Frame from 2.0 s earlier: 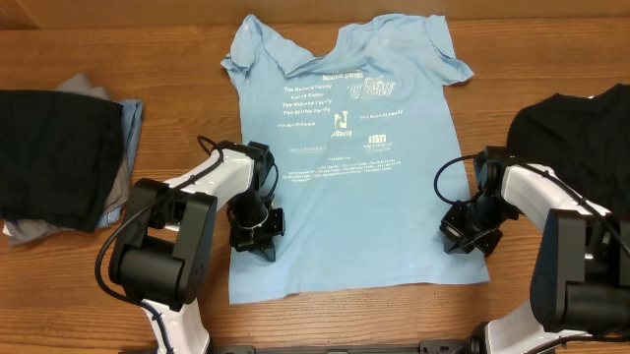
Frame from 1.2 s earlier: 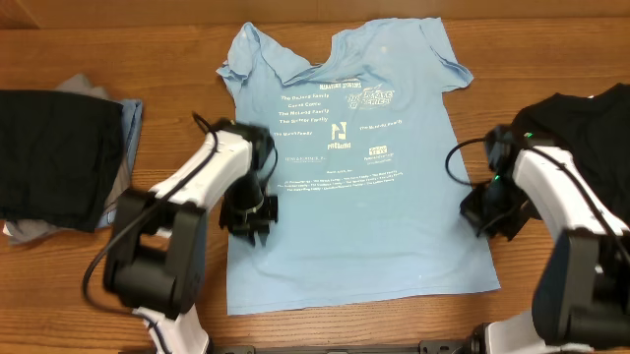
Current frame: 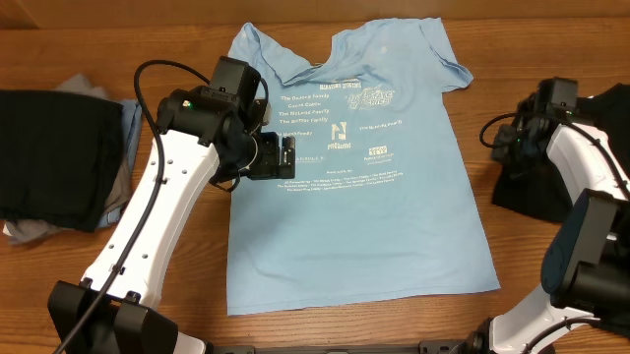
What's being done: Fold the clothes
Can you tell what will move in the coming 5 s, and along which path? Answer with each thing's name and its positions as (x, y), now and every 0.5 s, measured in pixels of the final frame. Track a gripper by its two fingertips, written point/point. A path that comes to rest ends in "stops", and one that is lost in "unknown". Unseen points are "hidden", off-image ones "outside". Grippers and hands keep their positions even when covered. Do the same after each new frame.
light blue printed t-shirt: (350, 174) (350, 174) (350, 174) (350, 174) (350, 174) (350, 174) (350, 174) (350, 174) (354, 175) (372, 174) (386, 169)
crumpled black garment: (577, 157) (583, 164) (599, 182) (606, 198) (606, 207) stops
robot's right gripper: (504, 157)/(504, 157) (513, 158)/(513, 158) (585, 177)/(585, 177) outside (594, 92)/(594, 92) (455, 127)/(455, 127) (441, 196)/(441, 196) (445, 226)/(445, 226) (452, 231)/(452, 231) (488, 216)/(488, 216) (516, 158)/(516, 158)

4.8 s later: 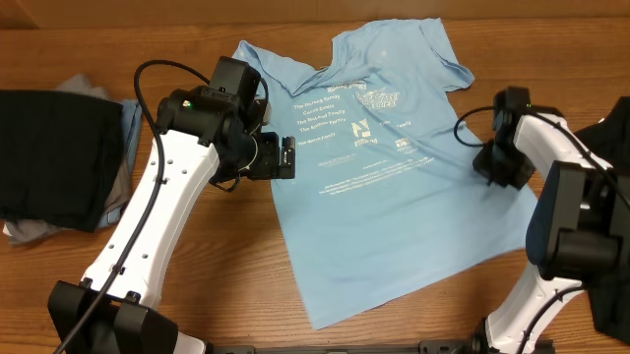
robot's left gripper: (243, 174)/(293, 169) (243, 174)/(293, 169) (249, 152)/(299, 147) (240, 110)/(280, 111) (229, 76)/(266, 78) (230, 80)/(263, 81) (236, 88)/(261, 89) (245, 91)/(246, 91) (228, 73)/(228, 73) (168, 93)/(168, 93) (159, 132)/(159, 132)
robot's right gripper: (502, 182)/(502, 182) (531, 130)/(531, 130) (482, 105)/(522, 130) stops

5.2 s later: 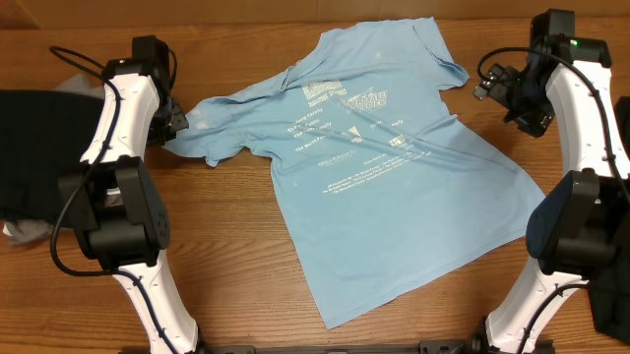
light blue printed t-shirt: (374, 168) (374, 168) (374, 168) (374, 168) (374, 168) (376, 167) (383, 165) (387, 166) stops
robot's left gripper: (160, 142)/(160, 142) (160, 144)/(160, 144) (162, 146)/(163, 146) (168, 144)/(168, 144) (171, 140)/(171, 140) (159, 141)/(160, 141) (156, 157)/(156, 157) (170, 195)/(170, 195) (146, 152)/(180, 142) (225, 85)/(260, 92) (267, 117)/(289, 125)
robot's right gripper: (481, 102)/(521, 128) (480, 92)/(519, 118) (481, 135)/(481, 135) (516, 183)/(516, 183) (504, 212)/(504, 212) (512, 207)/(512, 207) (530, 188)/(530, 188) (532, 161)/(532, 161) (532, 112)/(566, 136) (533, 107)/(574, 134) (533, 107)/(574, 134)

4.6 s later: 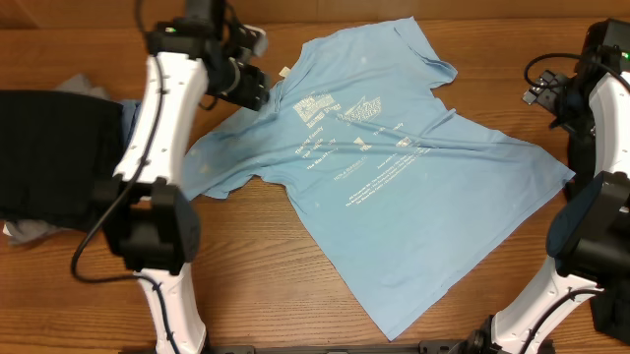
robot's left gripper: (241, 92)/(270, 100) (266, 116)/(289, 125) (262, 102)/(286, 112) (263, 101)/(286, 110) (261, 107)/(285, 115) (259, 110)/(276, 116) (259, 109)/(275, 115) (266, 108)/(269, 109) (243, 91)/(244, 91) (162, 89)/(200, 93) (213, 127)/(220, 127)

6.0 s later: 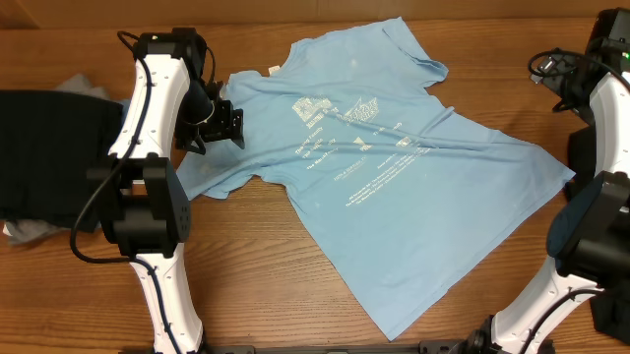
light blue printed t-shirt: (380, 164) (380, 164) (380, 164) (380, 165) (379, 166) (379, 167) (376, 173) (365, 176) (357, 177) (351, 177) (348, 176)
robot's left gripper: (207, 153)/(243, 146) (206, 149)/(244, 142) (210, 140)/(240, 135) (231, 116)/(231, 116) (253, 112)/(253, 112) (253, 114)/(253, 114) (242, 123)/(242, 123) (222, 150)/(222, 150) (217, 168)/(217, 168) (209, 179)/(209, 179) (177, 140)/(177, 140)
robot's right gripper: (543, 80)/(582, 108) (515, 123)/(519, 128) (444, 169)/(444, 169) (389, 228)/(389, 228) (385, 242)/(385, 242) (386, 256)/(386, 256) (404, 283)/(404, 283) (423, 274)/(423, 274) (432, 260)/(432, 260) (436, 243)/(436, 243) (444, 243)/(445, 243)

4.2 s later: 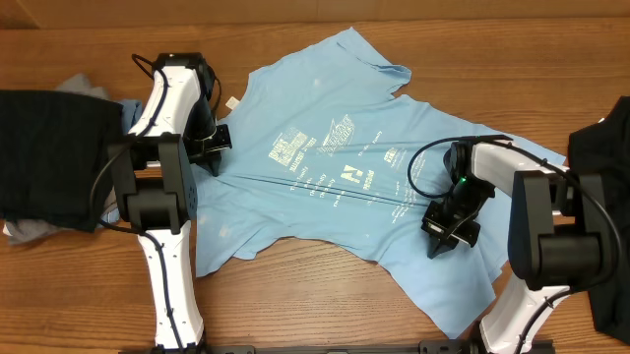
light blue printed t-shirt: (355, 178) (348, 176) (348, 176) (348, 176) (348, 176) (348, 176) (348, 176) (345, 173) (333, 163) stops
robot's left gripper: (215, 175)/(216, 175) (198, 181)/(198, 180) (176, 99)/(176, 99) (280, 85)/(280, 85) (325, 78)/(325, 78) (329, 59)/(329, 59) (321, 68)/(321, 68) (298, 66)/(298, 66) (240, 66)/(240, 66) (229, 50)/(234, 50) (209, 102)/(209, 102)
robot's right gripper: (434, 254)/(434, 254) (439, 247)/(439, 247) (449, 219)/(449, 219) (479, 169)/(494, 177) (478, 154)/(523, 176) (479, 147)/(523, 169) stops

